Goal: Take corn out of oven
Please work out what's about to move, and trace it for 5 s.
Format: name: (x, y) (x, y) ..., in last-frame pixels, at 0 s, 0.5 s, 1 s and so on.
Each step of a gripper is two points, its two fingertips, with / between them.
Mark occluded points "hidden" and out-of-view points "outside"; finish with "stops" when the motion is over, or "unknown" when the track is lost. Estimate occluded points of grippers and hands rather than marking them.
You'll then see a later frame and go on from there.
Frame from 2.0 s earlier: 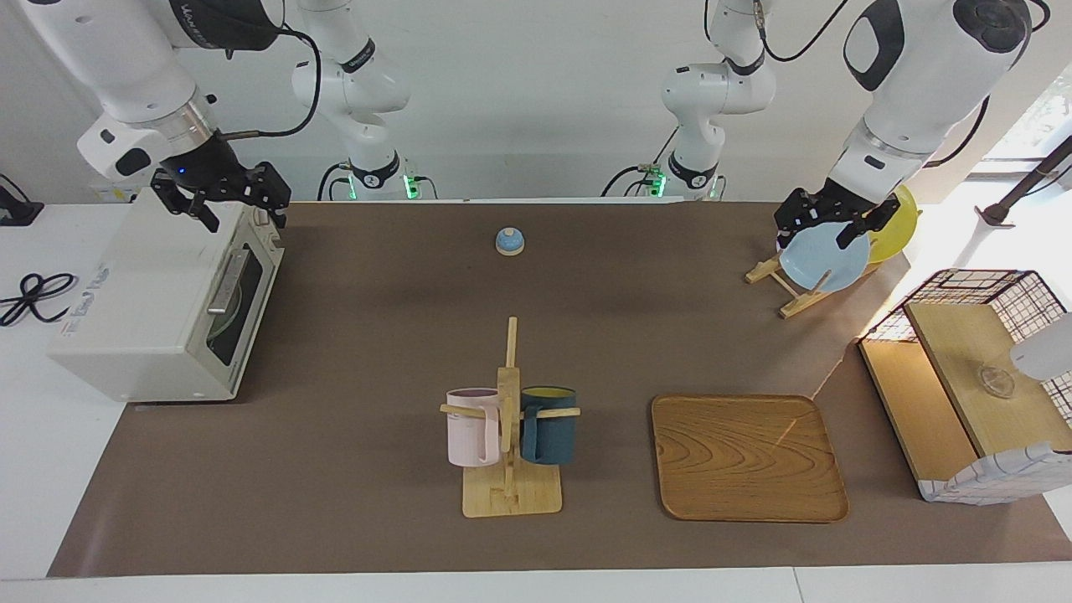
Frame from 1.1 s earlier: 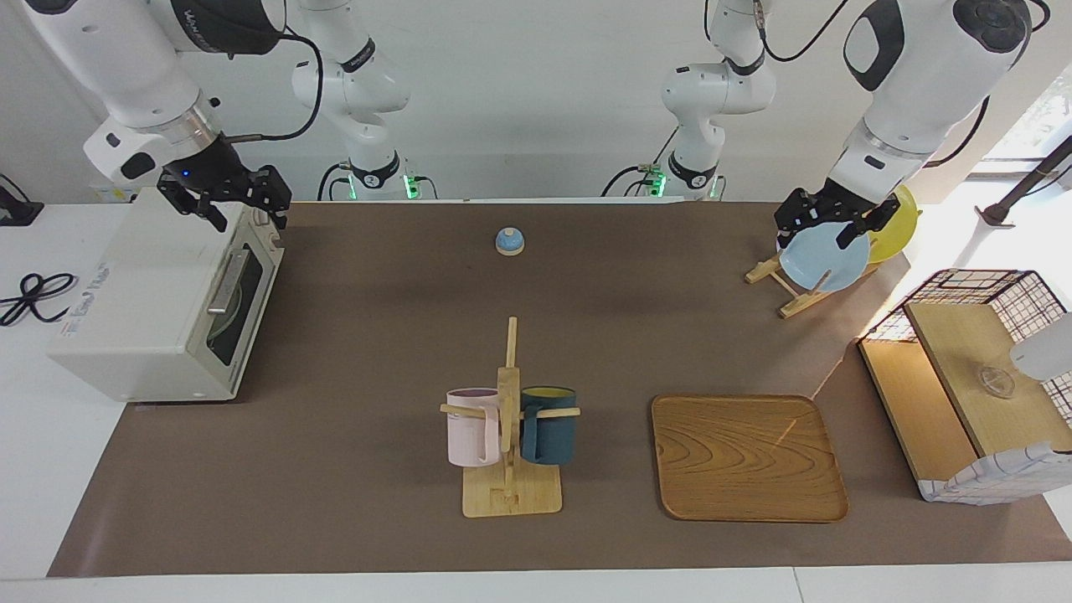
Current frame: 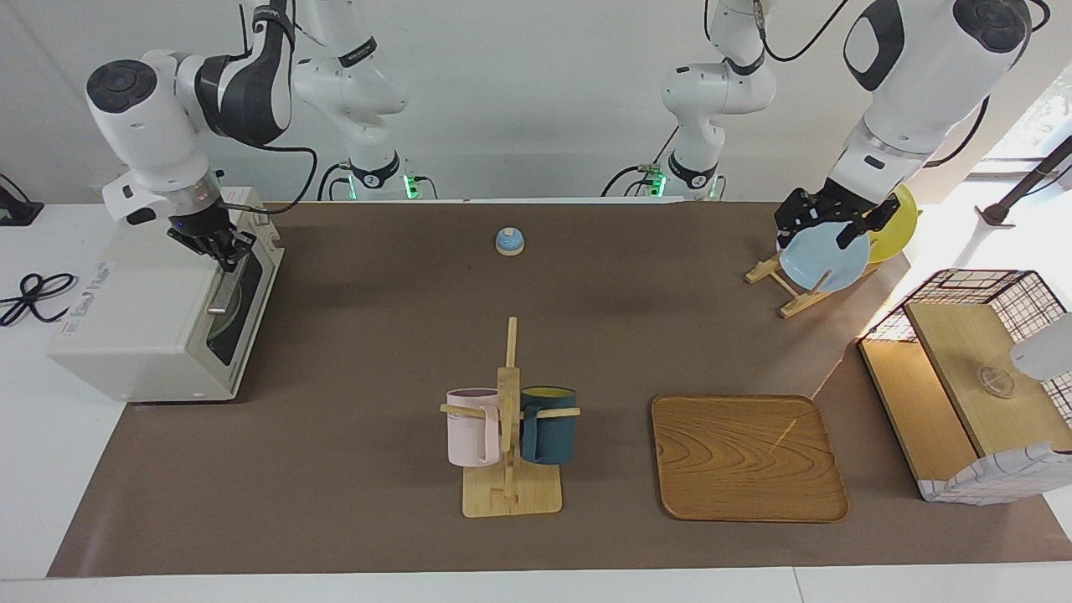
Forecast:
oven door: (238, 307) (238, 307) (238, 307) (251, 308) (269, 313) (283, 321) (291, 326) stops
pale green plate: hidden hidden hidden (204, 307) (218, 310) (229, 312) (236, 314) stops
yellow corn cob: hidden hidden hidden (209, 300) (219, 301) (231, 303) (241, 304) stops
robot's right gripper: (229, 267)/(230, 268) (231, 271)/(232, 271) (236, 273)/(236, 273) (267, 281)/(267, 281) (305, 300)/(305, 300) (325, 320)/(325, 320) (337, 333)/(338, 333) (342, 341)/(342, 341) (331, 332)/(332, 333) (280, 309)/(302, 313) (277, 306)/(298, 308)

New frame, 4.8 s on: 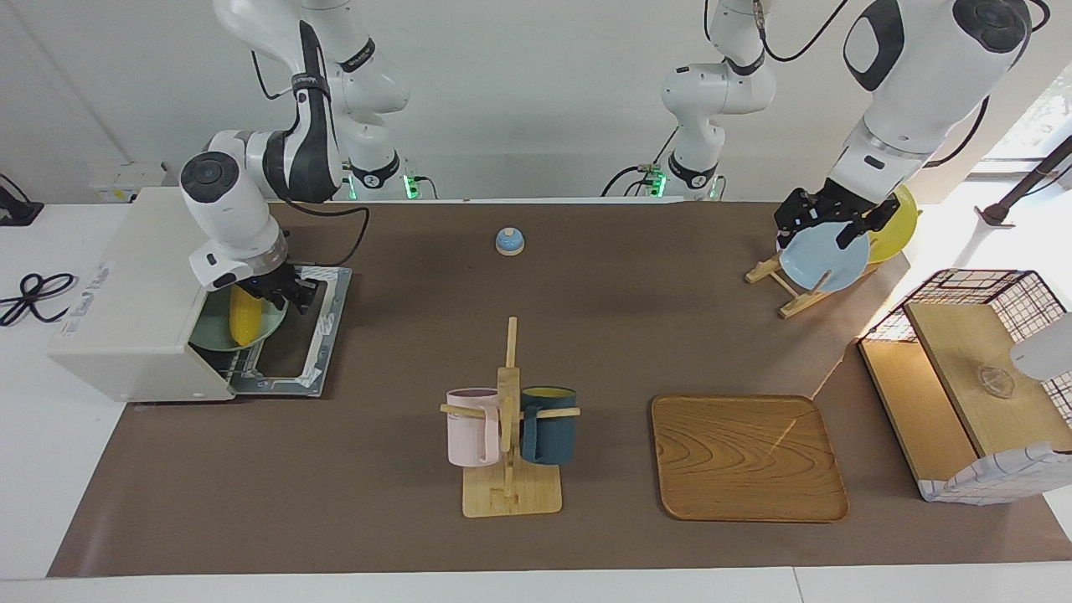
pale green plate: (239, 315) (245, 313) (260, 312) (323, 313) (431, 316) (489, 327) stops
yellow corn cob: (246, 305) (244, 306) (252, 307) (310, 307) (420, 310) (479, 323) stops
robot's left gripper: (786, 244)/(841, 244) (786, 244)/(841, 244) (786, 244)/(841, 244) (786, 244)/(841, 244) (786, 244)/(841, 244) (786, 244)/(841, 244) (783, 244)/(838, 244) (754, 244)/(810, 247) (633, 253)/(684, 265) (525, 260)/(571, 274) (478, 284)/(521, 302)
robot's right gripper: (281, 307)/(303, 310) (279, 304)/(285, 305) (307, 300)/(308, 300) (367, 304)/(368, 304) (485, 314)/(487, 315) (536, 331)/(537, 331) (524, 323)/(541, 326) (414, 337)/(414, 338) (373, 342)/(374, 342) (354, 332)/(355, 332) (341, 329)/(341, 329)

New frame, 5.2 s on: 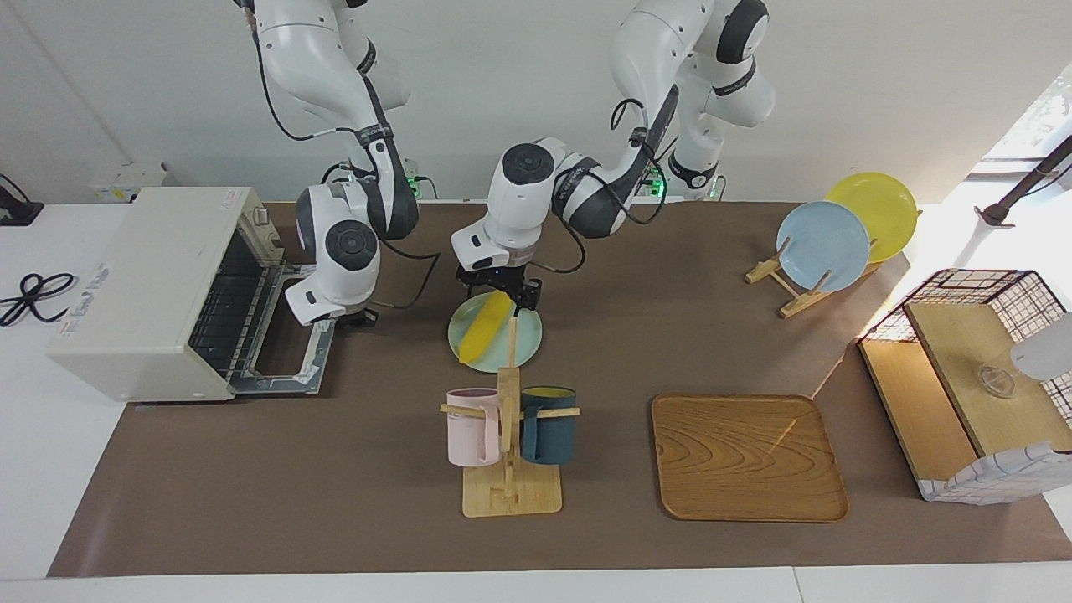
oven door: (290, 327) (257, 310) (241, 307) stops
yellow corn cob: (486, 327) (486, 327) (486, 327) (488, 326) (495, 325) (573, 335) (701, 382) (756, 442) (761, 459) stops
robot's left gripper: (471, 299)/(514, 316) (460, 305)/(500, 323) (466, 315)/(505, 333) (476, 326)/(513, 341) (485, 326)/(508, 335) (555, 319)/(582, 325) (695, 380)/(723, 378) (737, 455)/(764, 451) (743, 465)/(769, 461) (751, 438)/(801, 432) (799, 319)/(856, 314)
robot's right gripper: (338, 325)/(338, 326) (282, 286)/(283, 286) (246, 276)/(248, 277) (232, 262)/(239, 263) (242, 232)/(270, 233) (230, 230)/(289, 228) stops

